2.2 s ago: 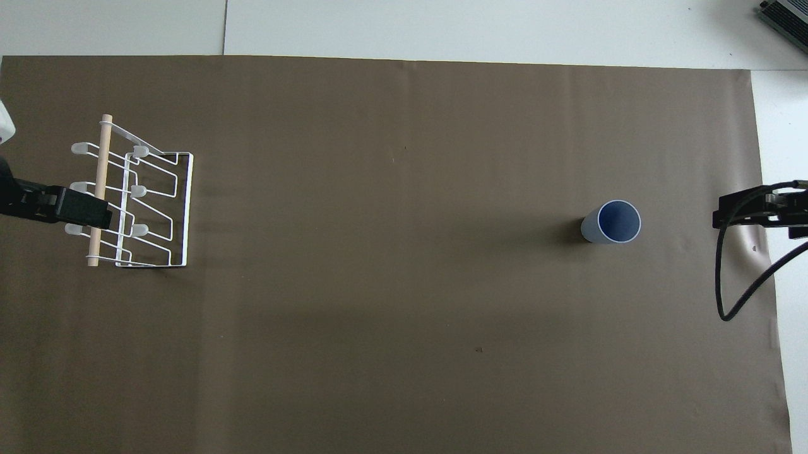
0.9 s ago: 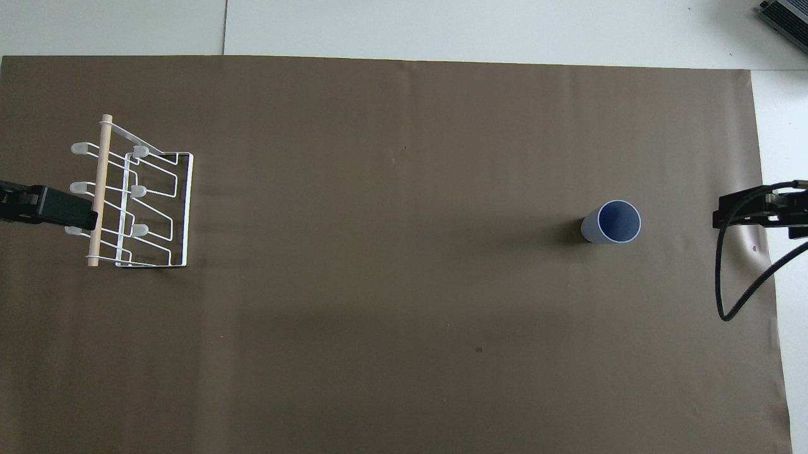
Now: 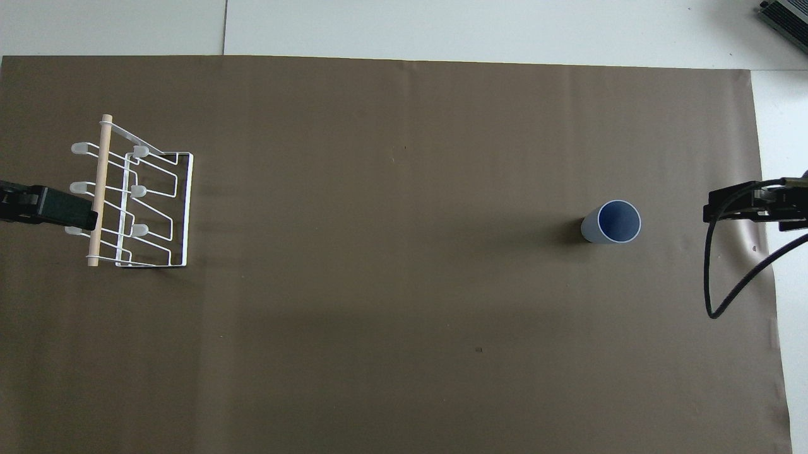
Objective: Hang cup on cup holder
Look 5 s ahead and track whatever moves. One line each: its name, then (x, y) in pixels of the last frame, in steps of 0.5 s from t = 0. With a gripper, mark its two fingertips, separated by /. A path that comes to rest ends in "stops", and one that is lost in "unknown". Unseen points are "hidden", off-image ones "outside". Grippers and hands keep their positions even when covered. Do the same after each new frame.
blue plastic cup: (611, 223) (611, 223) (611, 223) (611, 223) (611, 223) (611, 223) (612, 223) (615, 220) (606, 195) (556, 189) (499, 186)
robot's left gripper: (83, 218)/(7, 211) (83, 218)/(7, 211) (83, 218)/(7, 211) (83, 218)/(7, 211) (83, 218)/(7, 211) (83, 218)/(7, 211) (83, 218)/(7, 211) (83, 218)/(7, 211) (83, 218)/(7, 211) (117, 207)/(50, 218) (173, 177)/(124, 221)
robot's right gripper: (780, 223)/(709, 214) (782, 218)/(714, 213) (728, 215)/(671, 216) (680, 204)/(631, 205) (660, 211)/(614, 215) (660, 215)/(616, 220) (639, 219)/(629, 220) (634, 218)/(632, 219) (635, 191)/(633, 191) (587, 186)/(585, 186) (526, 191)/(524, 191)

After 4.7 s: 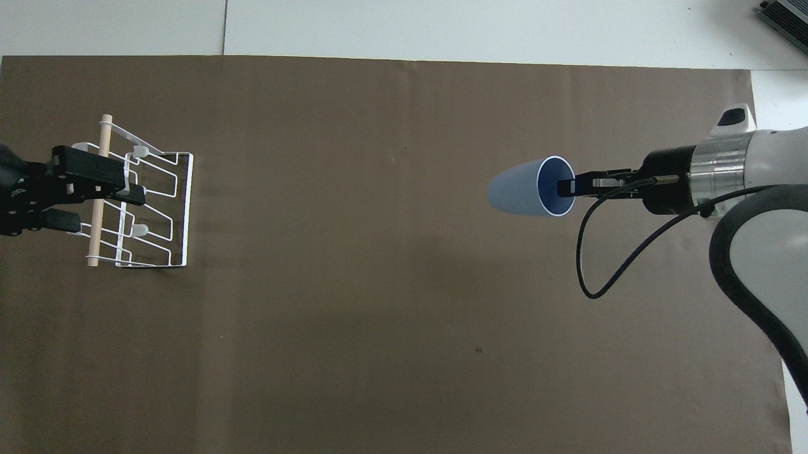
blue plastic cup: (532, 188) (475, 184) (412, 183) (382, 181) (365, 180) (366, 179) (366, 179) (370, 176) stops
robot's left gripper: (133, 194)/(73, 220) (202, 154)/(161, 209) (267, 129)/(239, 199) (299, 115)/(284, 195) (327, 123)/(315, 203) (328, 123)/(321, 203) (341, 127)/(337, 205) (349, 137)/(346, 198) stops
robot's right gripper: (558, 187)/(556, 187) (505, 190)/(504, 189) (444, 195)/(443, 194) (416, 196)/(416, 194) (392, 199)/(392, 198) (393, 199)/(393, 197) (394, 198)/(394, 197) (399, 194)/(399, 192) (399, 194)/(399, 192) (399, 194)/(399, 192) (397, 202)/(398, 186)

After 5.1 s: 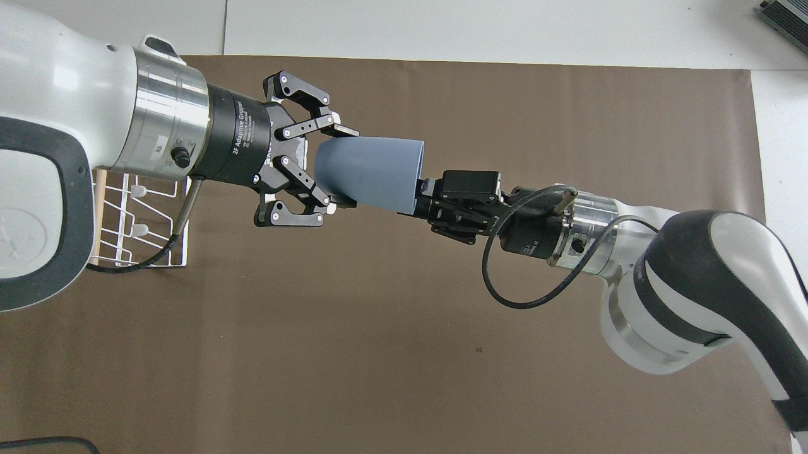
blue plastic cup: (370, 173) (366, 173) (343, 187) (305, 195) (247, 185) (187, 158) (138, 141) (114, 136) (126, 136) (147, 146) (154, 153)
robot's left gripper: (347, 136)/(344, 197) (344, 137)/(341, 197) (333, 146)/(326, 204) (292, 166)/(276, 216) (239, 150)/(219, 194) (176, 121)/(150, 161) (126, 102)/(96, 138) (103, 107)/(68, 137) (118, 107)/(83, 134) (140, 117)/(106, 141) (147, 127)/(112, 149)
robot's right gripper: (398, 203)/(399, 186) (407, 203)/(410, 177) (442, 204)/(443, 174) (497, 228)/(472, 210) (565, 222)/(520, 215) (623, 214)/(569, 214) (705, 207)/(644, 201) (779, 219)/(710, 208) outside/(739, 211) outside/(748, 221) outside/(745, 222)

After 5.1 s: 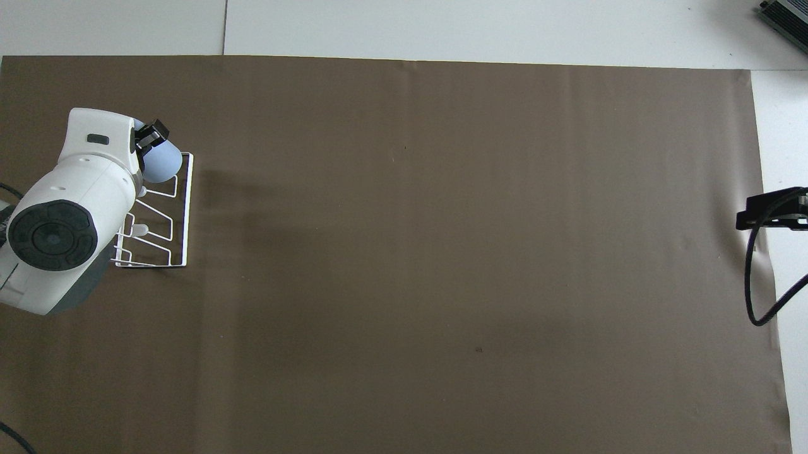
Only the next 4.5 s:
robot's left gripper: (146, 127)/(112, 149) (145, 125)/(105, 151) (134, 117)/(85, 147) (181, 128)/(127, 161) (170, 134)/(100, 155) (135, 164)/(59, 171) (112, 184)/(37, 181) (82, 208)/(8, 203) (86, 219)/(13, 213) (80, 221)/(6, 215)
robot's right gripper: outside/(742, 222) (806, 233)/(735, 220) (806, 232)/(735, 220) (806, 232)/(735, 219) (797, 231)/(728, 219) (791, 233)/(722, 223) (792, 230)/(723, 221) (804, 223)/(733, 214) stops

